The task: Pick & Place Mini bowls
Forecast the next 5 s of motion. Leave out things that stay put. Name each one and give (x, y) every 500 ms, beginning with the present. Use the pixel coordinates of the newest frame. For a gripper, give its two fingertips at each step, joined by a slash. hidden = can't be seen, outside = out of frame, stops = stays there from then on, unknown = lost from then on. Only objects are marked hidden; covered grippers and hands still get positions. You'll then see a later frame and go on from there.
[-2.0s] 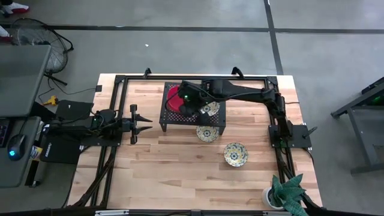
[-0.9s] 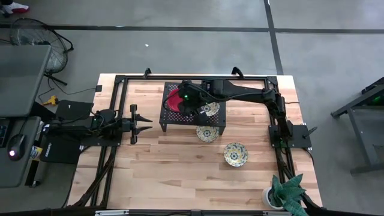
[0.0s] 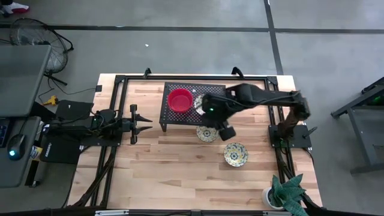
yellow and blue patterned bowl: (236, 154) (236, 154) (236, 154) (236, 154) (236, 154) (236, 154) (236, 156) (236, 159) (235, 163) stops
robot's right gripper: (210, 126)/(208, 122) (230, 134)/(229, 130) (241, 144)/(241, 141) (246, 148)/(248, 145) (246, 151)/(249, 149) (244, 154)/(249, 151) (241, 159)/(247, 156) (244, 159)/(246, 157) (244, 159)/(245, 158) stops

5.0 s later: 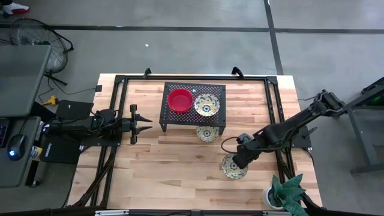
yellow and blue patterned bowl: (235, 166) (235, 155) (231, 132) (221, 119) (211, 102) (208, 100) (207, 101) stops
robot's right gripper: (243, 161)/(243, 161) (244, 149)/(244, 149) (238, 125)/(238, 125) (228, 111)/(228, 111) (219, 96)/(219, 96) (219, 99)/(219, 99) (215, 103)/(215, 103) stops

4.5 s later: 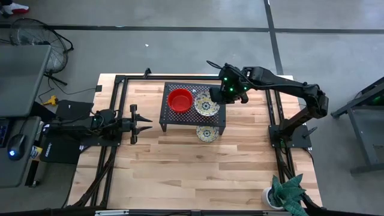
robot's right gripper: (217, 104)/(217, 104) (217, 102)/(218, 102) (217, 101)/(219, 101) (226, 106)/(229, 105) (237, 128)/(238, 124) (238, 155)/(237, 149) (221, 159)/(219, 151) (211, 149)/(210, 143) (210, 145)/(210, 139) (212, 148)/(211, 143) (214, 155)/(213, 149)

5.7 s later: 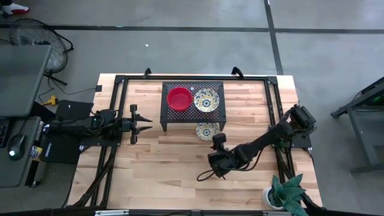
white and blue floral bowl: (207, 130) (207, 130) (207, 130) (208, 130) (209, 130) (209, 132) (209, 138) (209, 145) (208, 139) (208, 125) (206, 101)
robot's right gripper: (211, 154)/(210, 148) (210, 147)/(209, 141) (209, 142)/(209, 137) (207, 142)/(208, 137) (208, 143)/(208, 139) (207, 143)/(207, 142) (204, 157)/(204, 157) (209, 162)/(209, 161) (212, 153)/(212, 153) (211, 137)/(211, 137) (207, 115)/(207, 115)

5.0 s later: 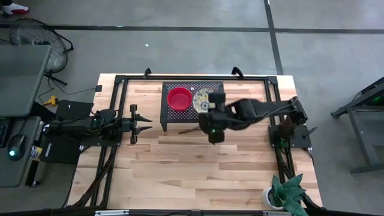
robot's right gripper: (207, 115)/(207, 115) (204, 107)/(204, 107) (203, 111)/(203, 111) (203, 110)/(203, 110) (203, 109)/(203, 107) (203, 109)/(205, 103) (215, 110)/(215, 109) (221, 126)/(221, 126) (239, 125)/(239, 125) (241, 128)/(241, 128) (242, 131)/(242, 131)

